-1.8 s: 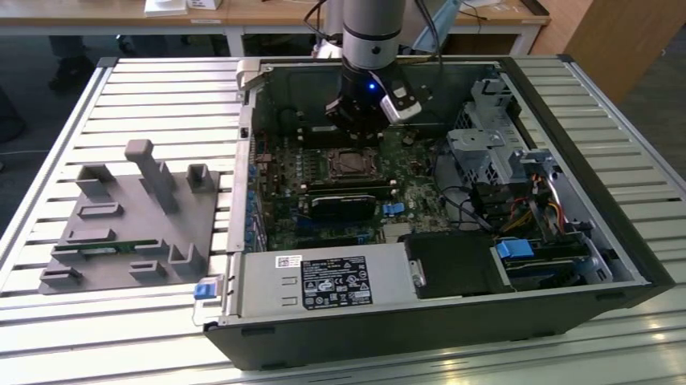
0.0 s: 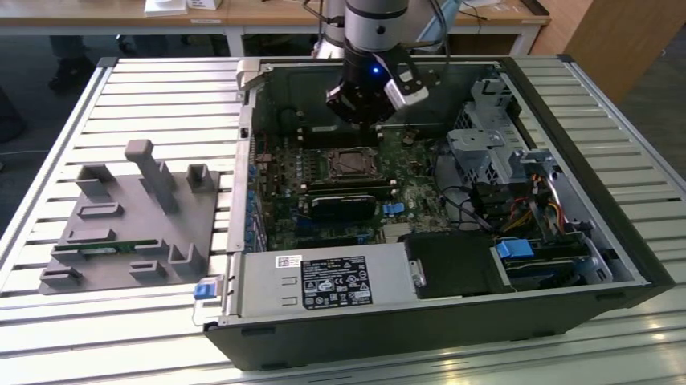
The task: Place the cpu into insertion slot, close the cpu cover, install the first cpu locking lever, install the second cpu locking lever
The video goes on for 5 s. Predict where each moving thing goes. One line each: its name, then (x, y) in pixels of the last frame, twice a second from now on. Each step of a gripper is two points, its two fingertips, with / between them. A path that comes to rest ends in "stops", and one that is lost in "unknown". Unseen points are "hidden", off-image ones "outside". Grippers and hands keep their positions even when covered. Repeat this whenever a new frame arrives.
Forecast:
metal cpu locking lever: (378, 167) (378, 167) (378, 167) (378, 167) (377, 166) (373, 167) (368, 168) (362, 169) (359, 171) stops
gripper: (363, 142)/(362, 142) (364, 149)/(363, 149) (365, 156)/(364, 156) (365, 159)/(364, 159) (365, 165)/(364, 165) (365, 170)/(364, 170) (358, 172)/(357, 172) (348, 175)/(347, 175) (346, 178)/(345, 178) stops

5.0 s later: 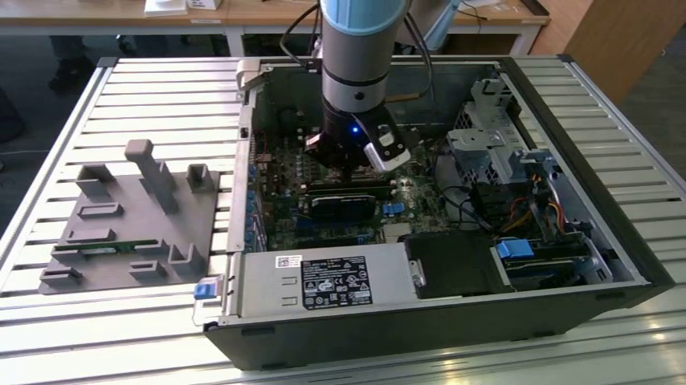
gripper: (346, 183)/(345, 183) (342, 182)/(341, 182) (337, 182)/(336, 182) (335, 181)/(334, 181) (334, 182)/(333, 182) (333, 183)/(332, 183) (332, 183)/(331, 183) stops

